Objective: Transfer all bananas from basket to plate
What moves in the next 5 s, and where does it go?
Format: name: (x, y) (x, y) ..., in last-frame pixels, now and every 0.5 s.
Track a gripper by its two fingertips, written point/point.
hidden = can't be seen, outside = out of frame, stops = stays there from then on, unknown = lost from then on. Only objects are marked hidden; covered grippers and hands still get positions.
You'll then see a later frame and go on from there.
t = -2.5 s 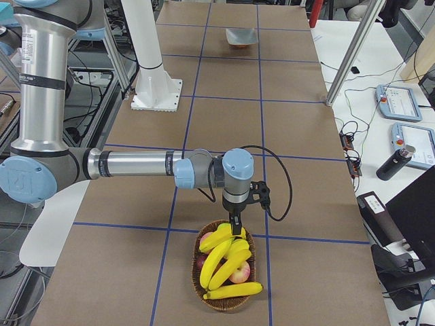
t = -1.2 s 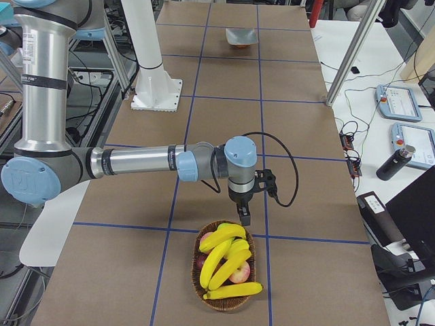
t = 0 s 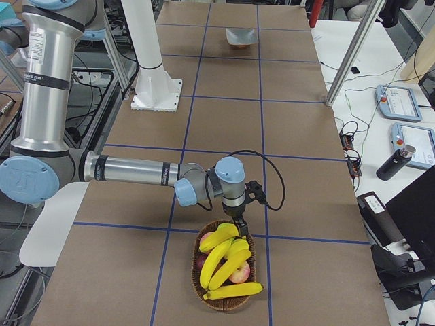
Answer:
yellow banana: (222, 236) (222, 236) (222, 235) (227, 226) (246, 197) (265, 166) (274, 126) (277, 94) (271, 73) (265, 52) (260, 38)
robot's left gripper: outside outside outside outside outside outside outside outside (262, 7)/(260, 4) (251, 20)/(248, 16) (243, 27)/(239, 22)
robot's right gripper: (232, 214)/(242, 233) (227, 222)/(234, 236) (222, 227)/(229, 239) (224, 228)/(228, 237) (238, 206)/(243, 215) (265, 163)/(269, 171) (280, 116)/(282, 124) (281, 83)/(279, 91) (275, 61)/(273, 69) (264, 45)/(263, 53) (256, 34)/(256, 42)

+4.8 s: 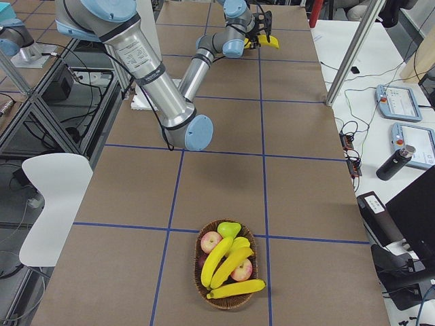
yellow banana: (262, 41) (258, 34) (254, 34) (251, 35) (250, 33) (249, 33) (248, 33) (245, 29) (243, 24) (241, 23) (243, 27)
robot's left gripper: (246, 25)/(242, 20) (240, 29)/(235, 24) (237, 32)/(232, 26) (236, 32)/(231, 26) (234, 33)/(230, 29) (231, 33)/(229, 31) (232, 34)/(229, 32) (230, 32)/(228, 30) (233, 25)/(232, 25) (231, 24)/(230, 25) (234, 28)/(233, 30)
robot's right gripper: (259, 38)/(259, 47) (253, 30)/(253, 39) (249, 30)/(248, 39) (247, 29)/(246, 37) (246, 27)/(245, 36) (246, 27)/(246, 36) (249, 19)/(247, 39) (263, 45)/(261, 63) (271, 83)/(271, 100) (269, 117)/(272, 134) (263, 142)/(270, 160)

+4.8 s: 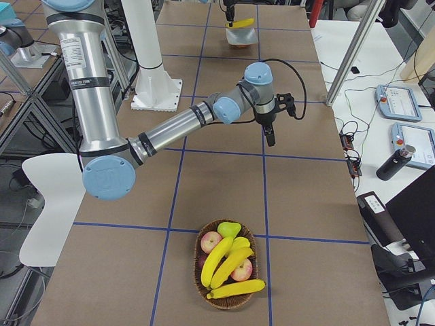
yellow banana: (241, 24) (246, 31) (245, 35) stops
robot's left gripper: (232, 25)/(231, 27) (237, 31)/(236, 34) (240, 30)/(236, 34) (245, 21)/(240, 25) (247, 18)/(242, 22) stops
robot's right gripper: (265, 133)/(270, 150) (262, 149)/(270, 168) (261, 154)/(268, 173) (252, 174)/(260, 193) (236, 207)/(247, 228) (223, 224)/(239, 243) (218, 240)/(235, 257) (216, 238)/(232, 255) (215, 241)/(230, 256) (217, 239)/(232, 253) (214, 243)/(229, 256)

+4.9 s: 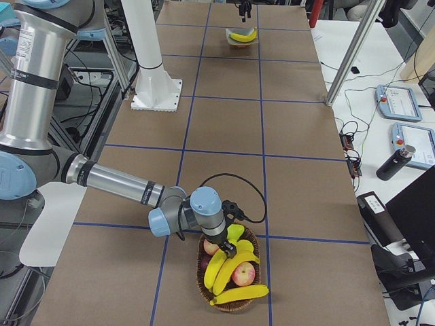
yellow banana: (217, 263) (216, 265) (216, 267) (217, 267) (219, 265) (223, 257) (242, 226) (260, 195) (272, 158) (272, 113) (268, 80)
robot's left gripper: (248, 18)/(243, 22) (248, 18)/(243, 22) (248, 18)/(243, 22) (248, 18)/(243, 22) (248, 18)/(243, 22) (248, 18)/(243, 22) (249, 19)/(244, 22) (249, 19)/(244, 22) (255, 18)/(251, 22) (262, 19)/(258, 20) (260, 23)/(256, 21)
robot's right gripper: (215, 242)/(230, 255) (212, 250)/(227, 262) (213, 254)/(226, 265) (217, 256)/(225, 263) (219, 255)/(227, 261) (221, 248)/(229, 254) (226, 226)/(234, 232) (257, 194)/(263, 201) (274, 152)/(276, 160) (277, 104)/(276, 111) (267, 69)/(265, 76)

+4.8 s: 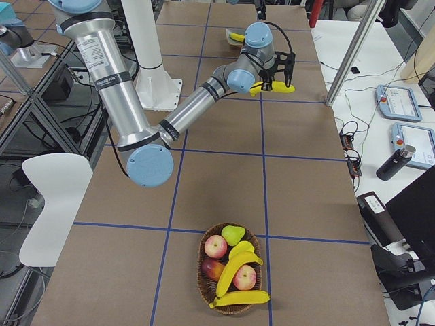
yellow banana: (272, 87) (262, 72) (253, 58) (245, 46) (239, 45) (236, 44) (234, 43) (235, 43) (236, 44) (238, 40) (241, 34)
robot's left gripper: (264, 20)/(260, 19) (254, 28)/(249, 24) (242, 37)/(234, 31) (228, 44)/(219, 37) (223, 46)/(213, 39) (222, 46)/(212, 39) (221, 47)/(212, 40) (218, 47)/(213, 44) (218, 48)/(214, 45) (223, 49)/(220, 47) (230, 41)/(228, 40)
robot's right gripper: (272, 82)/(270, 89) (258, 57)/(257, 64) (249, 45)/(247, 52) (241, 40)/(240, 48) (237, 39)/(236, 47) (233, 39)/(232, 46) (231, 38)/(230, 45) (230, 38)/(229, 45) (237, 30)/(235, 47) (253, 51)/(251, 70) (265, 79)/(263, 97)

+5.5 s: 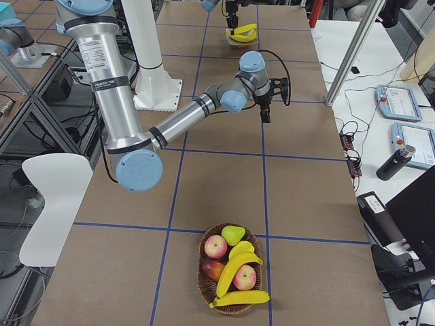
robot's left gripper: (234, 34)/(231, 35) (238, 32)/(236, 34) (240, 31)/(237, 34) (241, 29)/(235, 35) (243, 27)/(235, 34) (245, 23)/(238, 30) stops
robot's right gripper: (268, 102)/(268, 119) (267, 123)/(269, 140) (266, 126)/(268, 143) (266, 126)/(268, 144) (267, 127)/(269, 145) (261, 156)/(267, 175) (254, 199)/(264, 220) (244, 226)/(256, 246) (236, 240)/(248, 261) (232, 246)/(245, 266) (232, 248)/(245, 267)

